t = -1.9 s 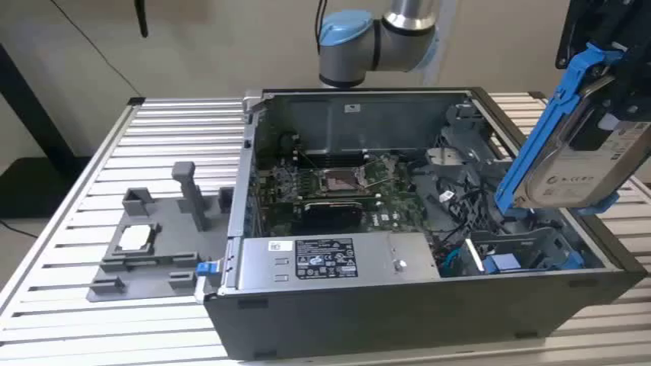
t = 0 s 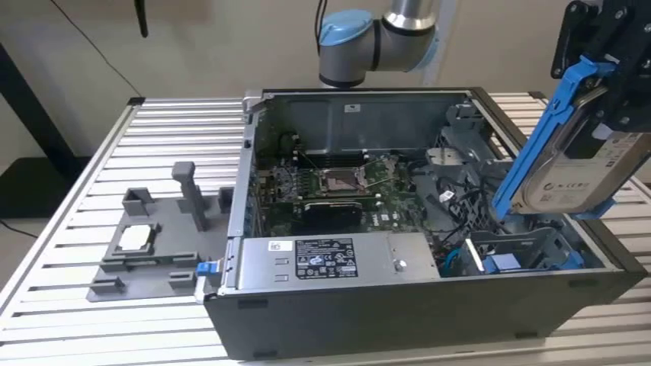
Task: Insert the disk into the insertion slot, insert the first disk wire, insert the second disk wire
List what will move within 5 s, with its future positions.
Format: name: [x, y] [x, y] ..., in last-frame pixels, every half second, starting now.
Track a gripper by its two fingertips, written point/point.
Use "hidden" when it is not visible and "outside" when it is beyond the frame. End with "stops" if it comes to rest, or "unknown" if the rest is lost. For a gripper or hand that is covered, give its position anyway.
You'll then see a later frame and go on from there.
hard disk in blue caddy: [589, 146] [584, 154] [578, 161] [573, 169] [567, 177] [562, 183] [557, 189] [553, 195] [550, 199] [547, 203] [544, 207]
gripper: [559, 137]/[575, 154] [554, 145]/[570, 162] [549, 153]/[564, 169] [545, 160]/[560, 176] [542, 166]/[557, 183] [538, 173]/[552, 189] [533, 179]/[547, 195] [529, 183]/[542, 199] [526, 186]/[539, 202] [525, 190]/[537, 207] [523, 193]/[535, 210]

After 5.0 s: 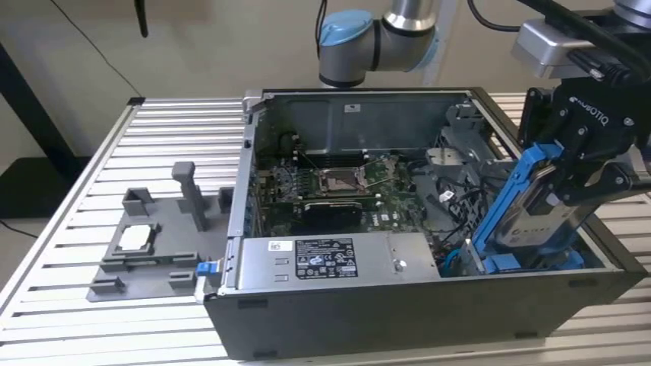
hard disk in blue caddy: [544, 207] [541, 212] [537, 217] [534, 222] [531, 227] [521, 244] [509, 265] [505, 273] stops
gripper: [523, 193]/[535, 210] [520, 197]/[531, 214] [516, 203]/[527, 220] [513, 209]/[523, 225] [509, 213]/[520, 230] [509, 214]/[519, 230] [508, 212]/[521, 232] [512, 204]/[527, 226] [519, 196]/[534, 219] [526, 189]/[541, 210] [525, 178]/[540, 198]

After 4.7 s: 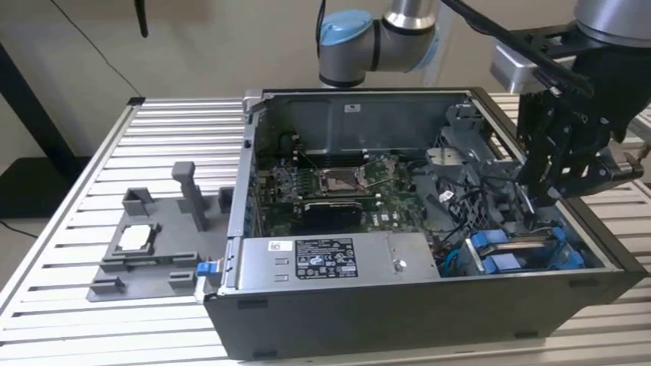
gripper: [525, 184]/[541, 204] [525, 178]/[541, 197] [524, 180]/[540, 200] [524, 181]/[540, 200] [525, 180]/[541, 200] [528, 180]/[544, 199] [532, 183]/[543, 195] [535, 186]/[540, 192] [536, 188]/[541, 194] [541, 194]/[546, 200] [540, 198]/[545, 204]

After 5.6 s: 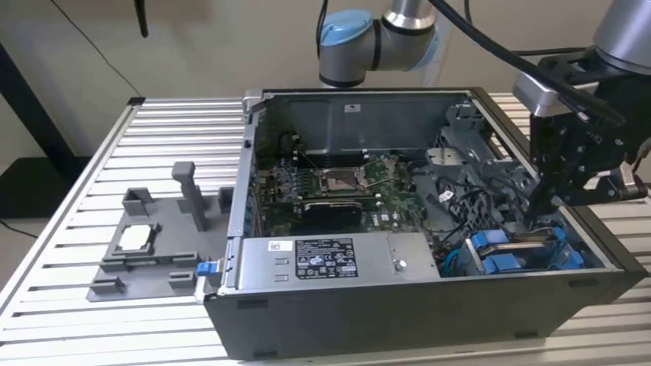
gripper: [537, 204]/[542, 210] [536, 208]/[541, 214] [536, 212]/[540, 218] [538, 216]/[542, 222] [541, 218]/[546, 225] [539, 220]/[544, 227] [540, 222]/[544, 228] [539, 223]/[544, 230] [536, 224]/[540, 230] stops

